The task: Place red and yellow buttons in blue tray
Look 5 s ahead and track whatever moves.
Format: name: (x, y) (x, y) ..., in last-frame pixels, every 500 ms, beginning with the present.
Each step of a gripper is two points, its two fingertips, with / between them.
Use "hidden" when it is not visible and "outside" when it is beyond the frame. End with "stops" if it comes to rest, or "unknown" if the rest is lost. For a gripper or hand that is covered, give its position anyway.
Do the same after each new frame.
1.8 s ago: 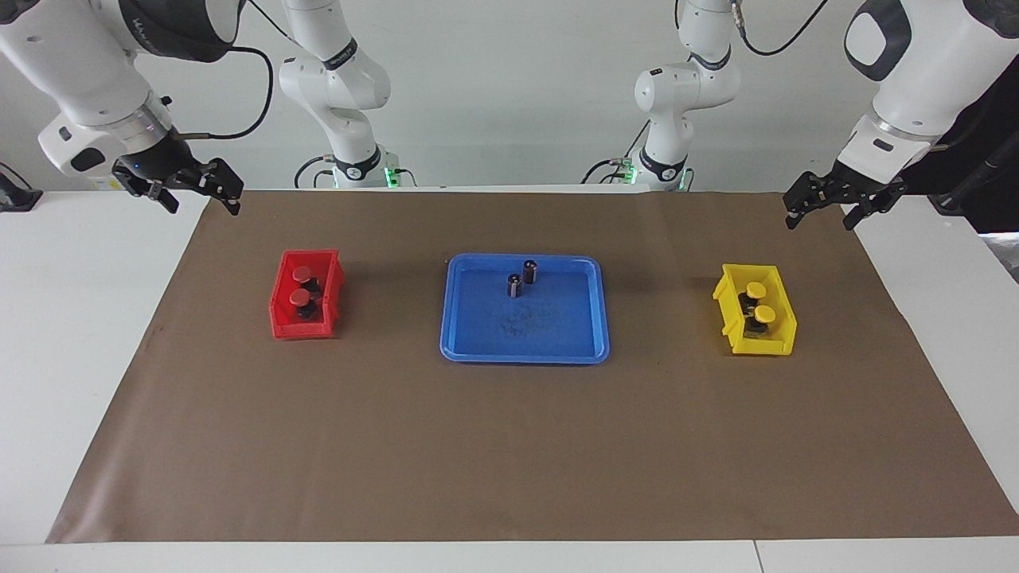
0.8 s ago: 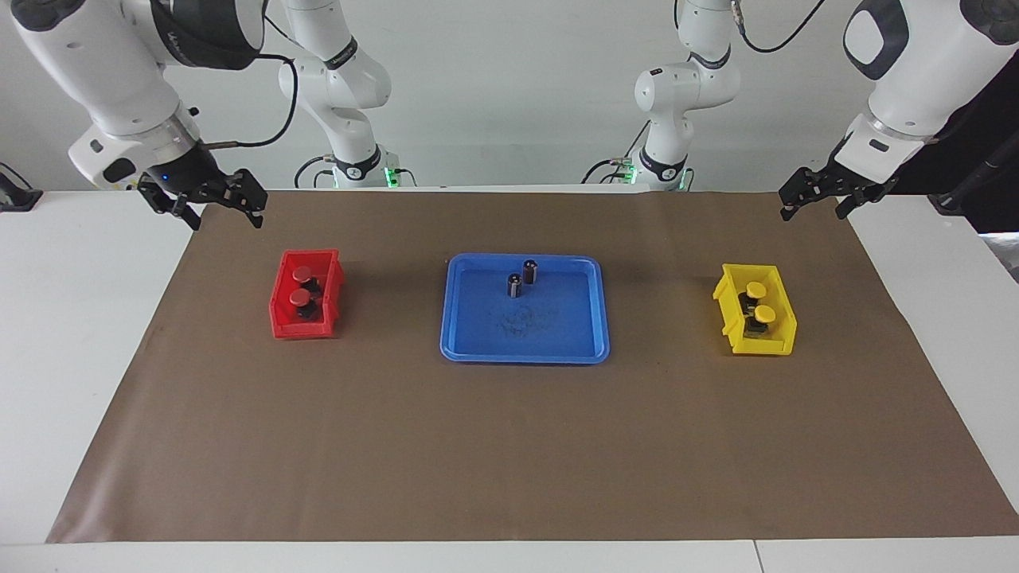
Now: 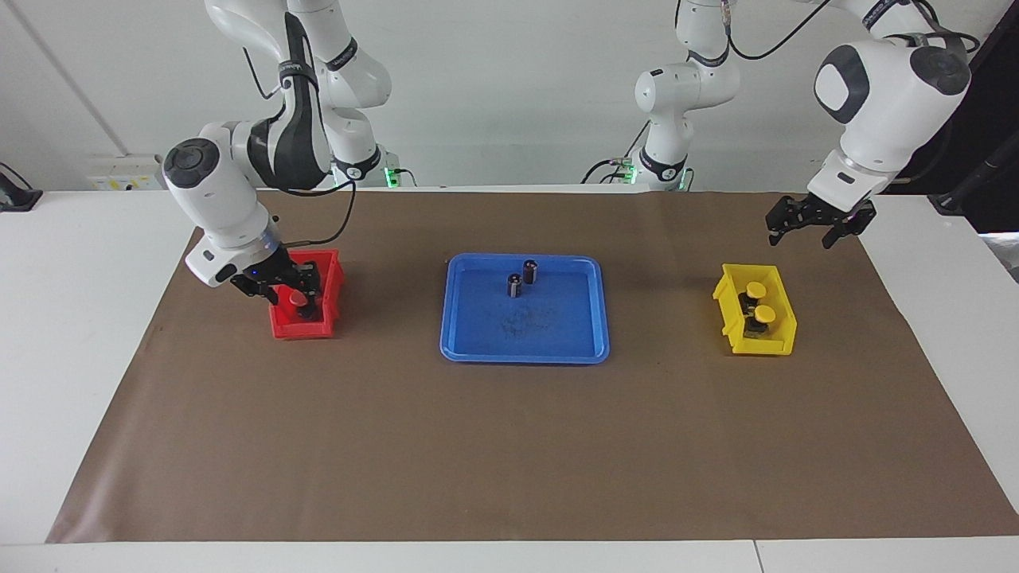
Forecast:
red push button: (303, 304) (303, 304) (303, 304) (302, 300) (317, 286) (479, 285) (506, 309) (512, 319) stops
yellow push button: (752, 298) (752, 298) (752, 298) (752, 298) (752, 298) (752, 298) (757, 282) (719, 268) (651, 272) (593, 283) (554, 306)
robot's left gripper: (777, 242)/(827, 244) (762, 266)/(808, 268) (755, 287)/(793, 288) (747, 291)/(783, 290) (744, 291)/(777, 288) (746, 294)/(770, 291) (749, 291)/(767, 290) (755, 248)/(776, 245) (634, 263)/(654, 259) (584, 274)/(603, 270) (544, 301)/(563, 296)
robot's right gripper: (277, 302)/(311, 299) (280, 306)/(311, 304) (288, 306)/(315, 305) (290, 305)/(310, 303) (301, 285)/(325, 282) (470, 285)/(493, 285) (512, 317)/(532, 317) (504, 320)/(524, 320) (491, 318)/(525, 319) (419, 316)/(468, 319) (273, 294)/(322, 295)

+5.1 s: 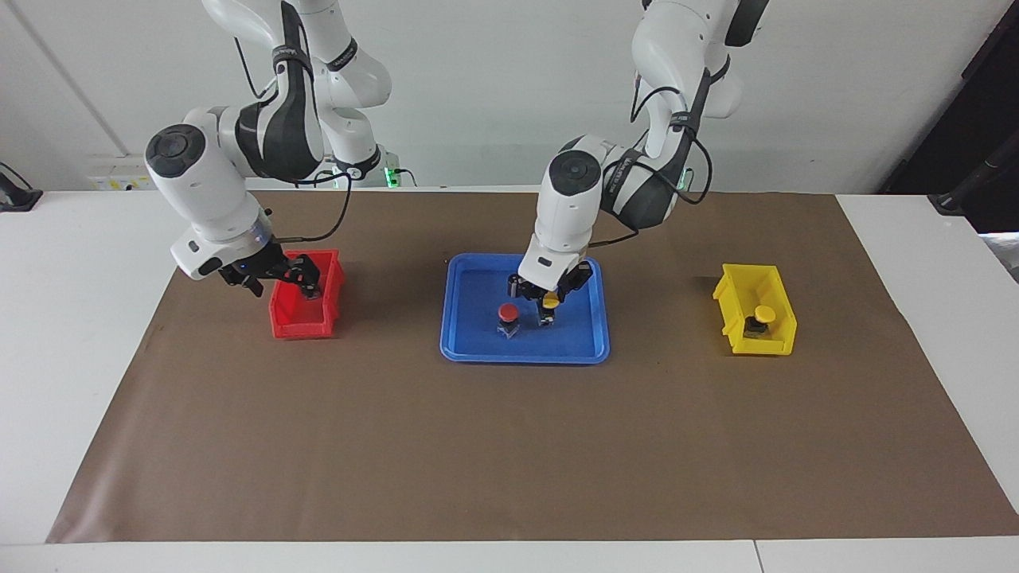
red push button: (307, 282) (307, 282) (307, 282) (307, 282) (305, 283) (318, 282) (377, 286) (471, 309) (470, 318) stops
robot's left gripper: (539, 305)/(558, 301) (532, 313)/(551, 309) (537, 315)/(557, 311) (529, 309)/(571, 300) (652, 273)/(701, 265) (757, 282)/(804, 276) (759, 302)/(799, 296) (758, 312)/(789, 306) (758, 321)/(786, 316) (756, 327)/(783, 322) (759, 327)/(775, 324)
robot's right gripper: (262, 293)/(309, 294) (282, 284)/(313, 284) (286, 281)/(316, 279) (290, 279)/(317, 277) (292, 278)/(312, 276) (291, 276)/(310, 273) (369, 275)/(391, 273) (459, 302)/(479, 301) (458, 312)/(477, 310) (453, 314)/(490, 310) (354, 286)/(406, 289)

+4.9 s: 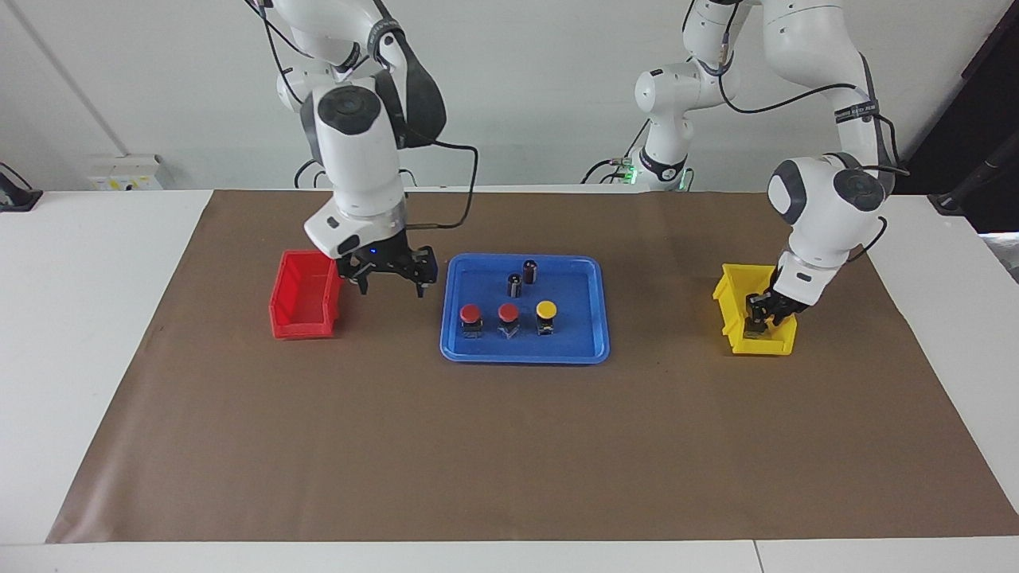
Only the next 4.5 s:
yellow push button: (759, 320) (765, 285) (645, 269) (594, 288) (582, 305) (578, 314) (577, 317) stops
robot's left gripper: (758, 327)/(775, 324) (770, 288)/(788, 285) (647, 271)/(665, 266) (587, 294)/(605, 289) (575, 311)/(592, 307) (570, 321)/(587, 317) stops
robot's right gripper: (365, 290)/(417, 293) (272, 230)/(328, 237) (195, 204)/(252, 210) stops

